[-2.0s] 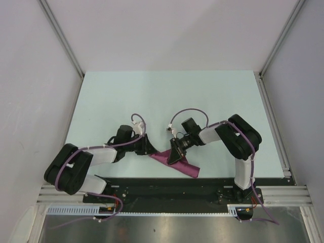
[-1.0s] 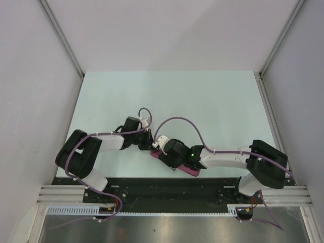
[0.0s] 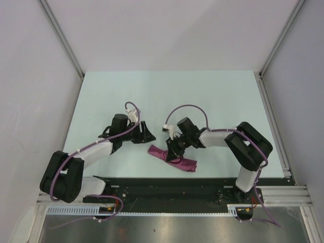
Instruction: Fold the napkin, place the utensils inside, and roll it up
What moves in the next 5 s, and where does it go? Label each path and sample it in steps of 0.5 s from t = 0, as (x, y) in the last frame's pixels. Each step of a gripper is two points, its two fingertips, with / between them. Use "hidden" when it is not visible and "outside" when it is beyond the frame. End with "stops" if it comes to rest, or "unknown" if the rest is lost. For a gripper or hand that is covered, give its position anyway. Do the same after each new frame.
robot's left gripper: (148, 138)/(155, 138) (147, 148)/(153, 147) (156, 148)/(156, 148) (157, 148)/(157, 148) (158, 148)/(158, 148) (154, 143)/(159, 142) (145, 140)/(152, 140) (151, 150)/(157, 150) (155, 149)/(159, 149) (158, 149)/(158, 149) (159, 148)/(159, 148)
robot's right gripper: (166, 161)/(167, 160) (168, 161)/(169, 160) (168, 161)/(170, 160) (167, 159)/(175, 150) (167, 164)/(173, 154) (168, 160)/(170, 158) (167, 163)/(168, 162) (170, 161)/(170, 161) (169, 161)/(170, 160) (168, 152)/(174, 149) (168, 162)/(178, 150)

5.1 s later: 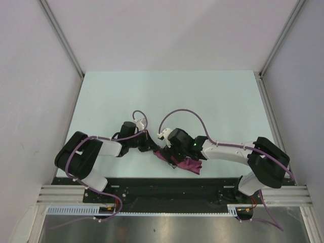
rolled magenta napkin: (178, 162) (179, 162) (179, 159) (182, 154) (180, 150) (179, 146) (179, 144) stops
robot's left gripper: (159, 148)/(159, 148) (160, 147)/(160, 147) (154, 137)/(159, 135) (139, 124)/(146, 120) (133, 122)/(141, 118) (135, 124)/(142, 120) (155, 133)/(163, 131) (161, 127)/(169, 125) (169, 127)/(169, 127) stops
robot's right gripper: (169, 163)/(179, 151) (171, 165)/(179, 154) (172, 160)/(176, 156) (177, 152)/(181, 150) (177, 142)/(181, 141) (173, 144)/(176, 142) (172, 142)/(175, 141) (173, 141)/(176, 141) (172, 137)/(178, 137) (175, 135)/(187, 129) (175, 150)/(186, 141)

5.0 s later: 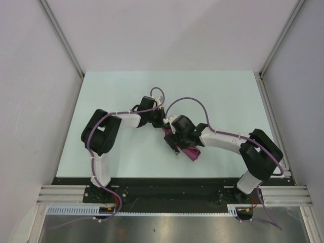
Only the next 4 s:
rolled magenta napkin: (181, 144) (182, 142) (183, 139) stops
robot's left gripper: (171, 126)/(171, 126) (171, 124)/(173, 124) (166, 115)/(171, 114) (162, 122)/(167, 121) (161, 125)/(167, 123) (160, 125)/(166, 123) (154, 123)/(161, 121) (126, 108)/(137, 105) (111, 113)/(126, 111)
robot's right gripper: (174, 150)/(186, 140) (181, 147)/(187, 143) (184, 143)/(190, 141) (180, 147)/(191, 141) (179, 147)/(190, 139) (177, 146)/(189, 138) (174, 145)/(185, 137) (186, 121)/(200, 117) (205, 112)/(220, 112)

